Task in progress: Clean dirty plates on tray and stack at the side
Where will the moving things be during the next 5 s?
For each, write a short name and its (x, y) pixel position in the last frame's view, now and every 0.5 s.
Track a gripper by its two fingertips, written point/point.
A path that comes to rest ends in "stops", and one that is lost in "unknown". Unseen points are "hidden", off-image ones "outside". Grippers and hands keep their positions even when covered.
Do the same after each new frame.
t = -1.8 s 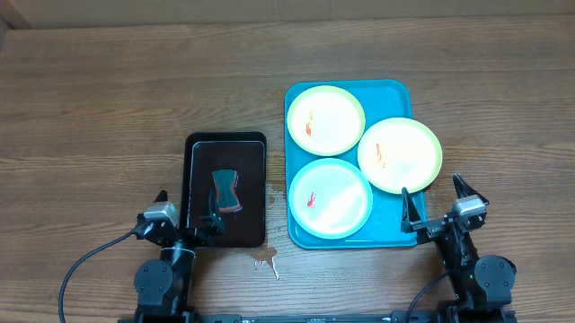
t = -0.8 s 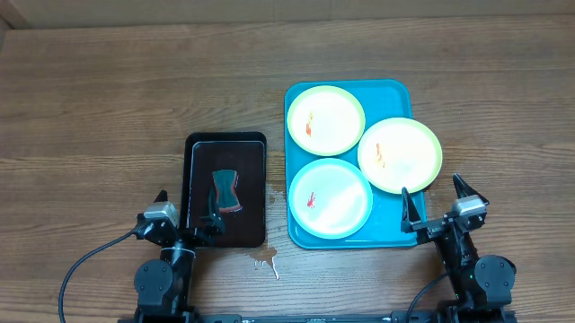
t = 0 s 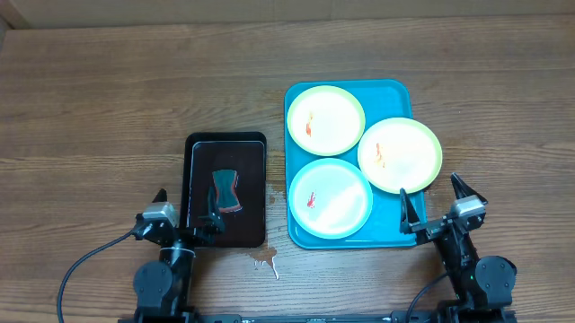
green and red sponge: (227, 191) (227, 191) (227, 191) (227, 191) (227, 191) (227, 191) (228, 187) (228, 178) (229, 169) (294, 163) (321, 181)
robot's left gripper: (163, 191)/(207, 186) (154, 174)/(204, 174) (171, 147)/(221, 145) (192, 166)/(237, 160) (191, 181)/(233, 173) (201, 199)/(230, 191) (227, 196)/(232, 195) (226, 194)/(227, 194) (225, 164)/(225, 164) (293, 157)/(293, 157) (329, 186)/(329, 186)
robot's right gripper: (402, 189)/(450, 176) (406, 194)/(457, 172) (392, 159)/(434, 152) (365, 195)/(393, 198) (373, 199)/(375, 199) stops

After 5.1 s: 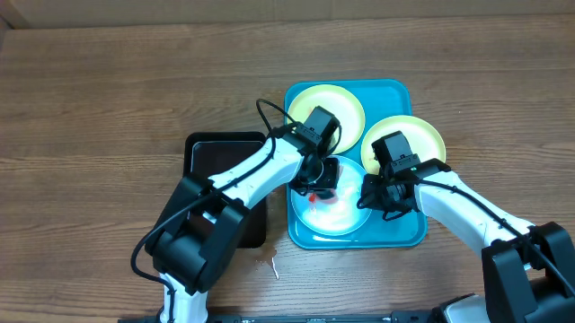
green and red sponge: (323, 186) (306, 185) (306, 189) (305, 193) (319, 195) (329, 197) (307, 195) (251, 159) (236, 191) (235, 200) (234, 199)
light blue plate: (332, 195) (331, 194) (331, 194) (332, 194) (331, 193) (331, 193) (331, 193) (331, 193) (331, 194) (306, 180) (271, 167)
robot's left gripper: (326, 187)/(326, 187) (305, 183)/(305, 183) (334, 198)/(334, 198) (295, 191)/(296, 191) (335, 184)/(335, 184) (327, 205)/(328, 205) (299, 196)/(299, 196) (250, 140)/(250, 140) (229, 196)/(229, 196) (200, 174)/(223, 167) (126, 157)/(172, 130)
robot's right gripper: (373, 200)/(373, 200) (373, 200)/(373, 200) (373, 201)/(373, 201) (373, 201)/(373, 201) (372, 200)/(373, 200) (372, 200)/(373, 200) (372, 201)/(372, 201) (372, 201)/(372, 201) (372, 202)/(372, 202) (375, 191)/(375, 191) (302, 155)/(302, 155)

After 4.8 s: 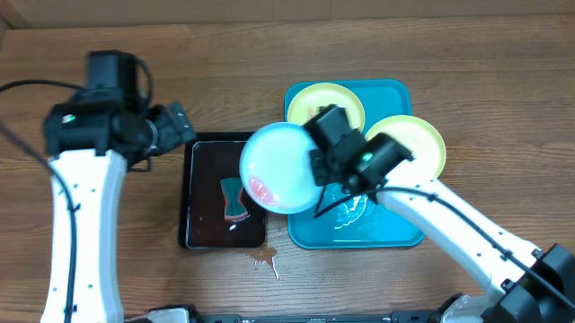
light blue plate: (285, 168) (242, 164) (228, 166) (230, 169) (233, 173) (234, 176) (260, 156) (391, 118) (513, 138) (478, 164) (473, 167)
robot's left gripper: (137, 153)/(182, 128) (127, 168)/(174, 140) stops
robot's right gripper: (328, 159)/(328, 159) (281, 153)/(281, 153) (271, 158)/(271, 158) (272, 157)/(273, 157) (269, 161)/(269, 161) (268, 164)/(268, 164) (292, 148)/(292, 148) (442, 106)/(442, 106) (543, 180)/(543, 180) (486, 195)/(495, 208) (457, 149)/(477, 163)

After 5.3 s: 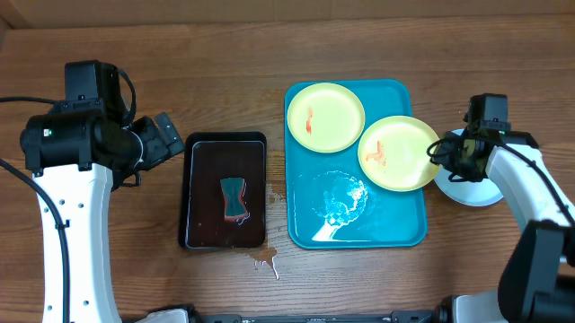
green and red sponge: (234, 199) (234, 199) (234, 199) (234, 199) (234, 200) (234, 200) (232, 196) (227, 189) (223, 183) (237, 182) (312, 172)
yellow plate: (400, 153) (401, 157) (358, 180) (342, 200) (342, 201) (342, 201) (341, 201) (339, 200) (338, 199) (341, 194) (341, 194)
robot's left gripper: (128, 170)/(175, 143) (128, 170)/(175, 143) (128, 170)/(175, 143) (143, 161)/(186, 134) (213, 188)/(237, 182) (234, 200)/(235, 199) (229, 197)/(230, 197) (221, 177)/(221, 177) (222, 177)/(222, 177) (229, 177)/(230, 177) (323, 163)/(323, 163)
robot's right gripper: (437, 157)/(457, 166) (440, 173)/(440, 173) (402, 186)/(403, 186) (383, 201)/(397, 204) (387, 178)/(401, 180) (387, 183)/(400, 185) (411, 186)/(423, 190) (385, 197)/(395, 198) (381, 198)/(385, 199) stops

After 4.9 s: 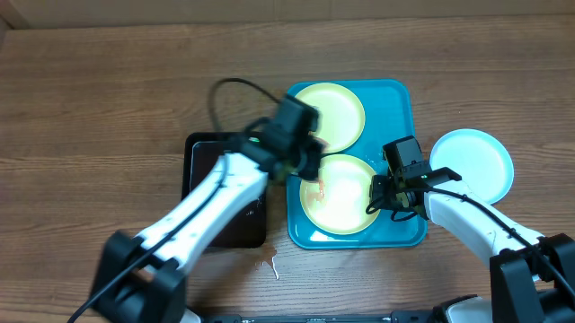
green and red sponge: (309, 168) (328, 196) (320, 190) (344, 188) (337, 202) (321, 183) (344, 185) (343, 197) (320, 193) (291, 174) (229, 196)
robot's left gripper: (310, 158)/(310, 158) (331, 192)/(331, 192) (318, 178)/(318, 178) (354, 190)/(355, 190) (343, 204)/(343, 204) (313, 179)/(313, 179) (350, 181)/(350, 181) (363, 204)/(363, 204) (317, 187)/(317, 187) (277, 153)/(277, 153) (228, 199)/(229, 199)

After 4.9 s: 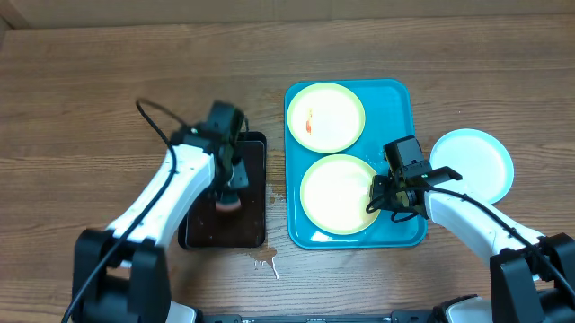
green and red sponge: (228, 194) (233, 205) stops
yellow plate: (341, 194) (349, 191) (275, 173) (251, 168) (243, 160) (236, 161) (236, 161) (236, 161) (251, 149) (361, 109) (482, 134)
robot's left gripper: (226, 186)/(226, 186) (210, 196)/(235, 189) (115, 154)/(159, 122) (106, 167)/(151, 134) stops
robot's right gripper: (382, 198)/(382, 198) (391, 193)/(391, 193) (320, 148)/(320, 148) (289, 149)/(289, 149) (278, 148)/(278, 148) (271, 154)/(271, 154) (271, 154)/(271, 154) (271, 154)/(271, 154) (282, 141)/(282, 141) (379, 103)/(379, 103) (515, 167)/(515, 167)

